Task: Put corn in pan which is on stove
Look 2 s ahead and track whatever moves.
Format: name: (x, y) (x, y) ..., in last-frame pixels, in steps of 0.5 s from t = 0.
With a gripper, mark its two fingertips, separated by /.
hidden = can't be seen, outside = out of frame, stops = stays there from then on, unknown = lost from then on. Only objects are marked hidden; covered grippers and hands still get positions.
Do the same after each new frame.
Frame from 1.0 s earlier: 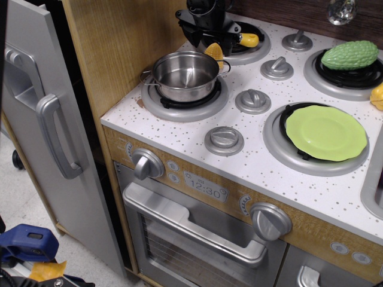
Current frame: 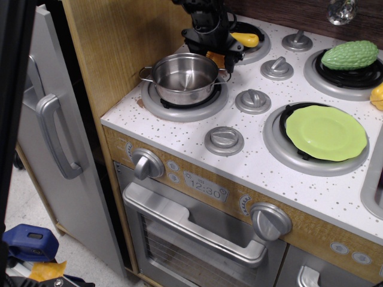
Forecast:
yellow toy corn piece: (215, 57) (215, 45) (212, 26) (200, 33) (189, 74)
black robot gripper: (197, 60)/(230, 72) (202, 49)/(226, 59) (200, 29)/(224, 41) (186, 31)/(212, 44) (171, 48)/(205, 62)

